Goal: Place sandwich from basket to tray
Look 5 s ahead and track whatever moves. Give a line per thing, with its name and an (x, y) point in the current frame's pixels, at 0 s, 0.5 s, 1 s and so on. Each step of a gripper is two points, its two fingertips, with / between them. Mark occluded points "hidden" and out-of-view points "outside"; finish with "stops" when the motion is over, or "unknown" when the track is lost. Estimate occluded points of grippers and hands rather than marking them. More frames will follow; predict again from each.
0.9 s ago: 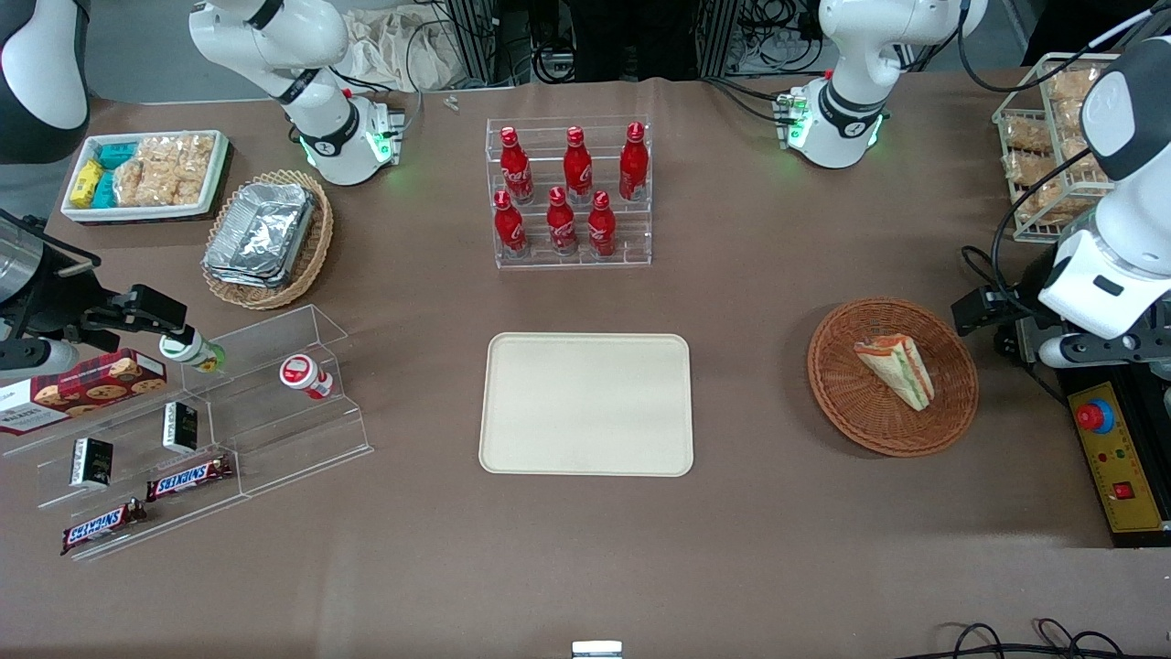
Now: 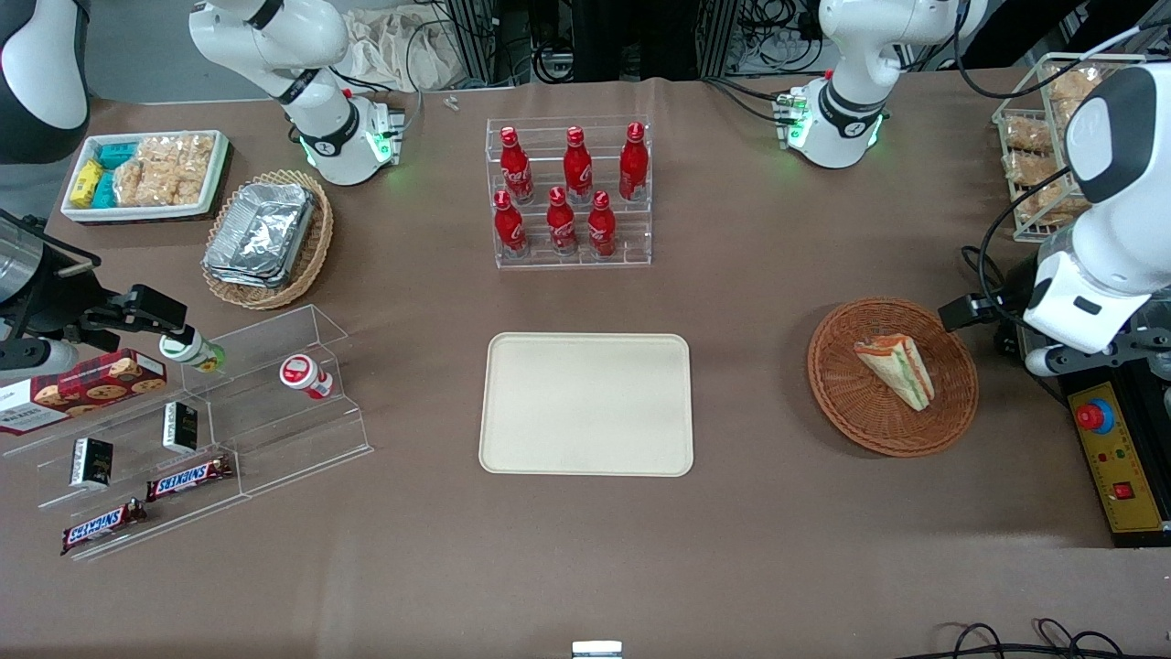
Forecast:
wrapped triangular sandwich: (897, 370) (897, 370) (897, 370) (897, 370) (897, 370) (897, 370) (897, 371) (921, 369) (955, 365) (898, 371) (825, 379)
gripper: (946, 329)/(1010, 316) (921, 347)/(971, 318) (910, 365)/(951, 335) (902, 376)/(939, 346) (892, 377)/(928, 348) (882, 375)/(916, 347) (883, 371)/(900, 358) (896, 370)/(908, 361) (941, 354)/(952, 349) (920, 356)/(934, 353) (767, 365)/(780, 365)

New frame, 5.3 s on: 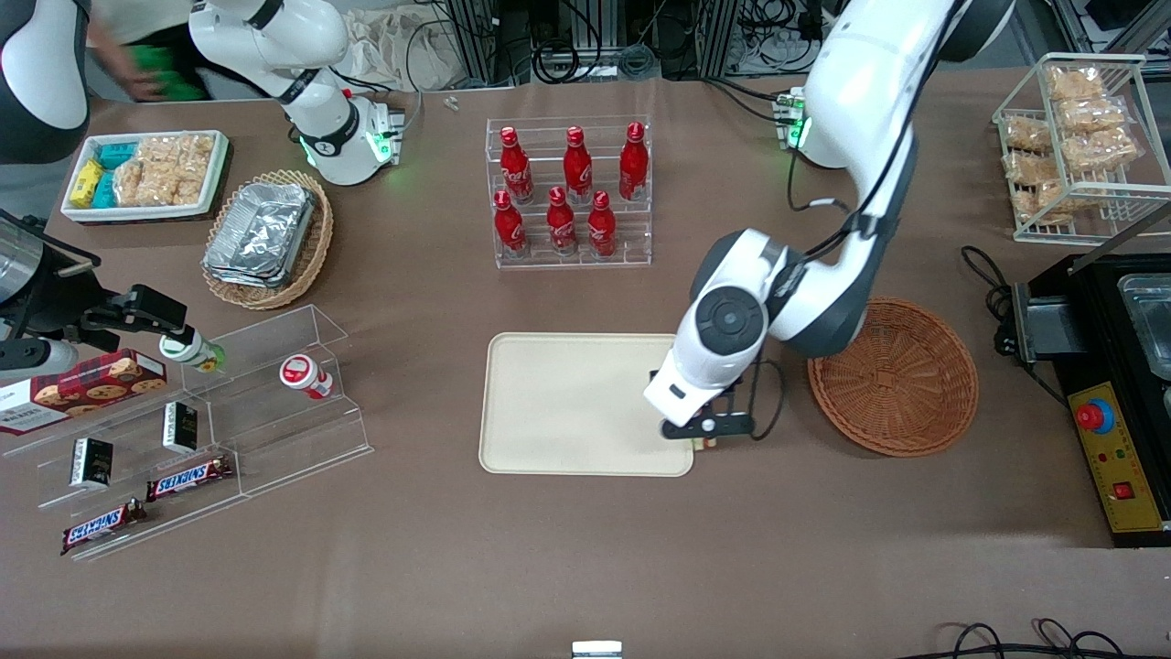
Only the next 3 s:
gripper: (682, 392)/(694, 391) (659, 404)/(670, 403) (647, 411)/(657, 410) (631, 420)/(677, 418) (742, 437)/(801, 423) (877, 386)/(940, 369) (984, 357)/(1052, 345)

